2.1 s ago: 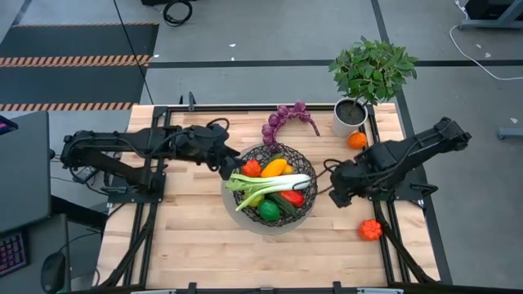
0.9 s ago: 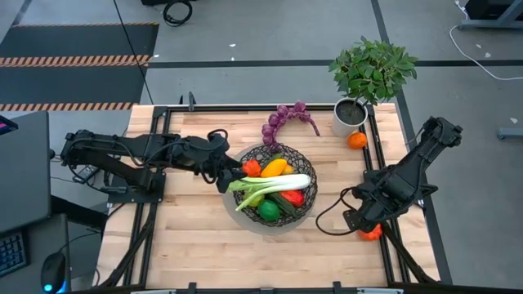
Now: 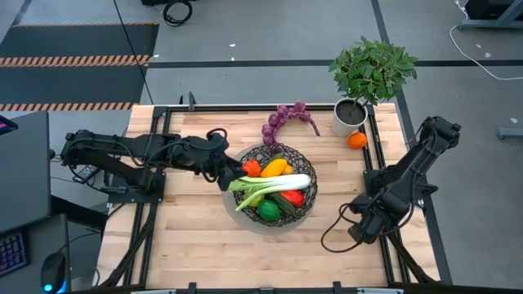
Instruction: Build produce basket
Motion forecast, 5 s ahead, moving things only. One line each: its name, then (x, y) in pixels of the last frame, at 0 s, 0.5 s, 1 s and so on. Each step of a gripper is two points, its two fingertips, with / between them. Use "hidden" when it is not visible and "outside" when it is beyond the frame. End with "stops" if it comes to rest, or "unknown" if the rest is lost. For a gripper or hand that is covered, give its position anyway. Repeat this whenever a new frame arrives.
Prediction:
small orange pumpkin: hidden hidden (369, 230) (369, 232) (369, 234) hidden (324, 198) (304, 181) (303, 180) (301, 178) (298, 177)
robot's right gripper: (363, 236)/(378, 224) (368, 235)/(379, 218) (363, 237)/(374, 220) (368, 241)/(379, 224) (365, 244)/(377, 229) (348, 239)/(361, 226) (321, 208)/(334, 195) (301, 192)/(311, 178) (300, 189)/(312, 174) (299, 187)/(311, 173) (296, 182)/(310, 170)

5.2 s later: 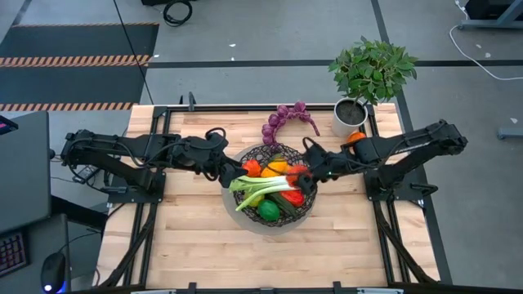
small orange pumpkin: (297, 176) (292, 193) (298, 201) stops
robot's left gripper: (242, 165)/(248, 172) (242, 166)/(248, 172) (242, 168)/(248, 175) (242, 172)/(247, 180) (242, 168)/(247, 176) (242, 160)/(248, 167) (242, 150)/(249, 155) (241, 146)/(249, 149) (241, 145)/(249, 147) (237, 143)/(246, 146) (250, 136)/(258, 139)
robot's right gripper: (294, 183)/(308, 171) (286, 180)/(299, 169) (303, 181)/(319, 170) (306, 171)/(324, 166) (306, 164)/(325, 161) (335, 160)/(356, 152) (341, 162)/(361, 152) (348, 155)/(368, 146) (347, 148)/(368, 143) (346, 142)/(366, 138) (350, 141)/(369, 137)

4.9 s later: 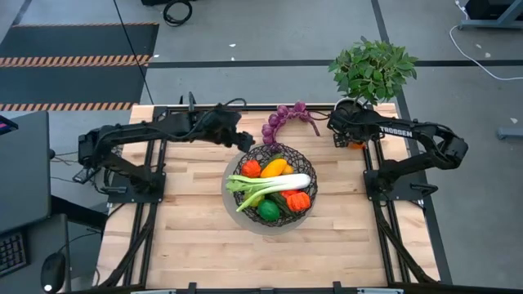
orange: (357, 140) (356, 140) (354, 142) (349, 147) (343, 146) (324, 147) (302, 145) (294, 164) stops
robot's left gripper: (246, 139)/(254, 142) (253, 134)/(261, 136) (252, 133)/(261, 135) (253, 133)/(261, 136) (253, 133)/(261, 136) (253, 135)/(261, 137) (254, 139)/(262, 142) (255, 143)/(263, 147) (256, 143)/(263, 146) (258, 143)/(265, 146) (261, 147)/(267, 150)
robot's right gripper: (349, 141)/(369, 136) (348, 142)/(368, 139) (346, 141)/(363, 139) (340, 147)/(356, 144) (335, 145)/(352, 144) (318, 145)/(332, 144) (299, 142)/(311, 141) (297, 151)/(310, 146) (297, 149)/(311, 143) (287, 138)/(299, 136) (275, 128)/(288, 127)

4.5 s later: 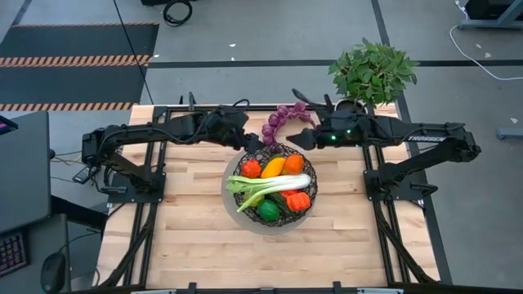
robot's left gripper: (258, 143)/(265, 146) (261, 147)/(267, 150) (238, 128)/(244, 131) (228, 123)/(233, 126) (217, 123)/(223, 127) (215, 124)/(222, 126) (213, 119)/(221, 120) stops
robot's right gripper: (287, 138)/(299, 136) (275, 128)/(288, 127) (272, 127)/(286, 126) (272, 119)/(288, 124) (274, 121)/(288, 129) (280, 114)/(292, 122) (282, 110)/(295, 118) (282, 110)/(295, 119) (284, 116)/(297, 123) (275, 119)/(287, 126) (274, 117)/(286, 124)

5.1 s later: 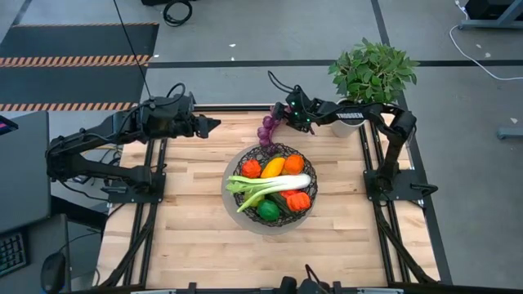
robot's left gripper: (213, 120)/(221, 121) (213, 119)/(221, 120) (217, 120)/(225, 121) (225, 117)/(233, 118) (225, 117)/(233, 118) (226, 117)/(234, 118) (226, 118)/(234, 119) (226, 122)/(235, 124) (227, 124)/(235, 126) (228, 130)/(236, 133) (228, 131)/(235, 133)
robot's right gripper: (274, 117)/(286, 124) (276, 116)/(289, 124) (281, 117)/(293, 124) (283, 115)/(295, 122) (287, 118)/(290, 120) (269, 120)/(269, 120) (266, 119)/(268, 121) (272, 119)/(280, 124) (269, 122)/(277, 127) (269, 116)/(276, 122) (266, 117)/(272, 123)

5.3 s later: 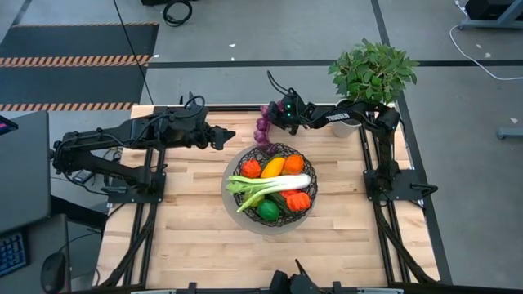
string of purple onions: (271, 125) (264, 119) (256, 112) (246, 112) (240, 124) (239, 131) (260, 135) (270, 162) (272, 173) (272, 179) (272, 186)
robot's left gripper: (228, 131)/(235, 133) (228, 131)/(235, 133) (229, 134)/(236, 137) (227, 134)/(233, 138) (212, 124)/(217, 129) (208, 123)/(212, 129) stops
robot's right gripper: (268, 119)/(271, 122) (260, 108)/(261, 110) (252, 104)/(252, 105) (243, 104)/(243, 105) (235, 114)/(235, 115) (231, 125)/(231, 126) (254, 130)/(254, 129) (265, 159)/(266, 158) (263, 178)/(265, 178) (261, 184)/(263, 183) (267, 183)/(269, 183)

